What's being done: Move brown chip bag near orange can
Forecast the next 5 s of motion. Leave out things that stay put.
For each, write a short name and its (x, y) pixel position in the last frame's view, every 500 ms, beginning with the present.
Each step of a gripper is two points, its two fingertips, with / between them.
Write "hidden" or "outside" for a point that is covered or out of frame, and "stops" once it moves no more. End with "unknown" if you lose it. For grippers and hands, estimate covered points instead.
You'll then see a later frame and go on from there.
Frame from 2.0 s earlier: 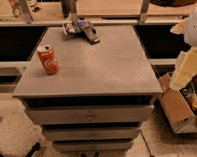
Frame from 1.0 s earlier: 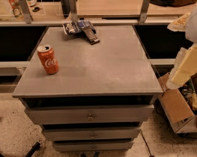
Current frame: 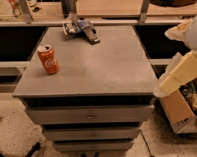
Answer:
robot gripper: (156, 94)/(165, 34) (141, 84)/(159, 34) (126, 74)/(153, 35) (125, 72)/(152, 34) (121, 64)/(147, 32) (113, 57)/(140, 30) (105, 49)/(132, 27) (97, 43)/(124, 23) (90, 40)/(115, 22) (85, 38)/(107, 21) (79, 37)/(99, 21)

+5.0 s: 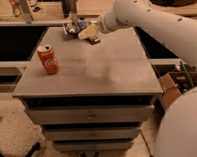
robot gripper: (79, 37)/(99, 21) (78, 38)/(94, 21) (78, 38)/(90, 20) (78, 38)/(89, 20) (78, 36)/(88, 19) (76, 34)/(89, 19) (75, 31)/(89, 18) (71, 30)/(86, 19) (70, 30)/(84, 20) (69, 30)/(82, 20) (67, 31)/(79, 20)

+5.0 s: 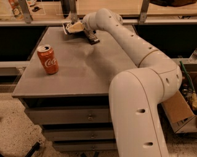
blue chip bag: (79, 28) (79, 28) (79, 28) (81, 28) (82, 27) (82, 27) (83, 25) (83, 25) (85, 24) (86, 24) (87, 25)
robot gripper: (67, 31)/(79, 20) (66, 32)/(78, 21) (64, 34)/(75, 21) (67, 32)/(74, 22) (68, 31)/(74, 22) (69, 31)/(74, 23) (70, 28)/(73, 24) (72, 27)/(74, 23) (76, 24)/(78, 20) (80, 22)/(83, 18) (85, 21)/(87, 17)

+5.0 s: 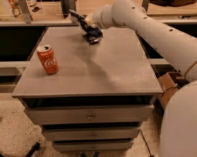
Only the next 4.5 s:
blue chip bag: (87, 25) (89, 27) (93, 30) (95, 35) (95, 38) (95, 41) (96, 44) (95, 44) (94, 50) (92, 56)
robot gripper: (85, 21)/(87, 17) (91, 21)/(93, 18) (96, 23)/(98, 20) (100, 28)/(102, 24) (102, 32)/(104, 28) (104, 36)/(106, 32) (106, 40)/(107, 36) (105, 40)/(107, 36) (102, 42)/(107, 34) (99, 44)/(108, 32)

